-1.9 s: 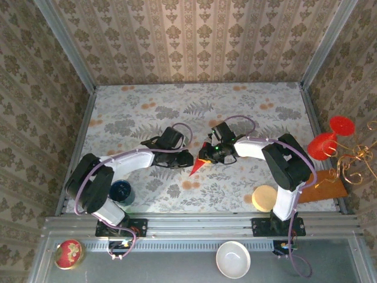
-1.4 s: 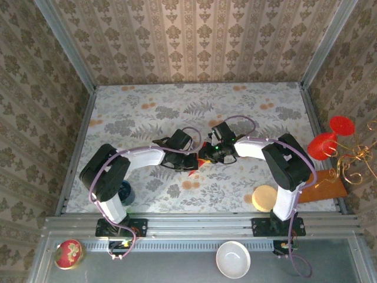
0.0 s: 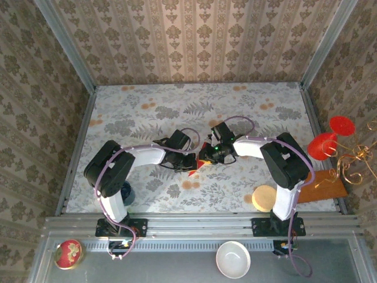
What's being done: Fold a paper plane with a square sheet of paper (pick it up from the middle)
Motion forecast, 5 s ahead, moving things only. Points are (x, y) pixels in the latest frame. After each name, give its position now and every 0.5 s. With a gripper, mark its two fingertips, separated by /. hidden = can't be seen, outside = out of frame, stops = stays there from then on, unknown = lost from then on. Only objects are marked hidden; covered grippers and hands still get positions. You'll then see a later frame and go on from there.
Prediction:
robot's left gripper: (196, 169)/(196, 169) (195, 172)/(195, 172) (191, 174)/(192, 174) (194, 171)/(194, 171) (193, 172)/(193, 172) (189, 179)/(189, 179) (185, 168)/(185, 168) (193, 167)/(193, 167) stops
robot's right gripper: (200, 159)/(204, 160) (200, 159)/(204, 160) (200, 159)/(203, 160) (200, 159)/(204, 160) (200, 159)/(203, 160) (200, 159)/(203, 160) (199, 160)/(202, 162) (198, 161)/(201, 162) (199, 157)/(202, 158) (204, 152)/(207, 152) (207, 154)/(209, 154)

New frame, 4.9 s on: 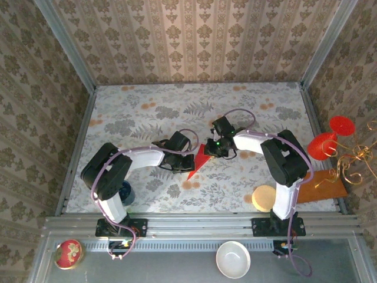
robot's left gripper: (193, 170)/(193, 170) (198, 166)/(198, 166) (198, 168)/(198, 168) (198, 168)/(198, 168) (198, 168)/(198, 168) (197, 168)/(198, 168) (169, 156)/(176, 153) (149, 165)/(162, 158) (147, 168)/(162, 161) stops
robot's right gripper: (207, 153)/(210, 154) (208, 154)/(209, 154) (205, 154)/(206, 154) (204, 160)/(205, 160) (216, 149)/(216, 149) (223, 140)/(225, 141) (211, 151)/(222, 154) (197, 157)/(211, 158) (201, 159)/(211, 160) (206, 162)/(212, 162) (206, 153)/(207, 153)

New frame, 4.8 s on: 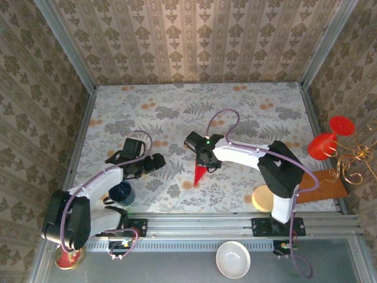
red folded paper: (201, 164) (195, 161) (189, 159) (187, 157) (188, 157) (188, 157) (188, 156) (188, 156) (188, 157) (188, 157) (192, 154)
robot's left gripper: (147, 170)/(162, 163) (146, 164)/(159, 155) (157, 164)/(168, 157) (175, 163)/(182, 160) (179, 158)/(181, 157) (178, 154)/(178, 154) (177, 157)/(177, 157) (178, 158)/(178, 157) (178, 157)/(178, 157) (179, 158)/(179, 158) (169, 157)/(174, 154)
robot's right gripper: (209, 161)/(210, 161) (192, 145)/(193, 145) (191, 155)/(191, 155) (194, 153)/(195, 153) (195, 153)/(196, 153) (201, 152)/(202, 152) (203, 154)/(204, 155) (194, 155)/(201, 155) (185, 166)/(195, 164) (189, 165)/(195, 164) (195, 159)/(196, 159)

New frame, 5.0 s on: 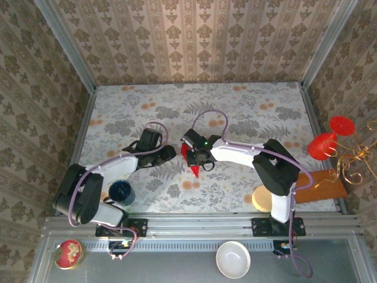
red folded paper: (192, 154) (200, 131) (200, 130) (199, 127) (198, 123) (200, 123) stops
robot's left gripper: (169, 157)/(174, 154) (154, 161)/(167, 155) (151, 164)/(168, 156) (150, 165)/(168, 157) (150, 166)/(168, 158) (148, 155)/(166, 147) (115, 140)/(135, 131) (101, 146)/(122, 139) (112, 141)/(132, 138) (116, 137)/(136, 137) (115, 135)/(135, 135)
robot's right gripper: (195, 159)/(196, 159) (202, 138)/(203, 138) (202, 138)/(206, 138) (202, 137)/(209, 136) (201, 132)/(208, 131) (200, 128)/(210, 127) (225, 121)/(246, 121) (261, 131)/(283, 135) (257, 132)/(279, 134) (255, 130)/(275, 131) (254, 129)/(275, 130)

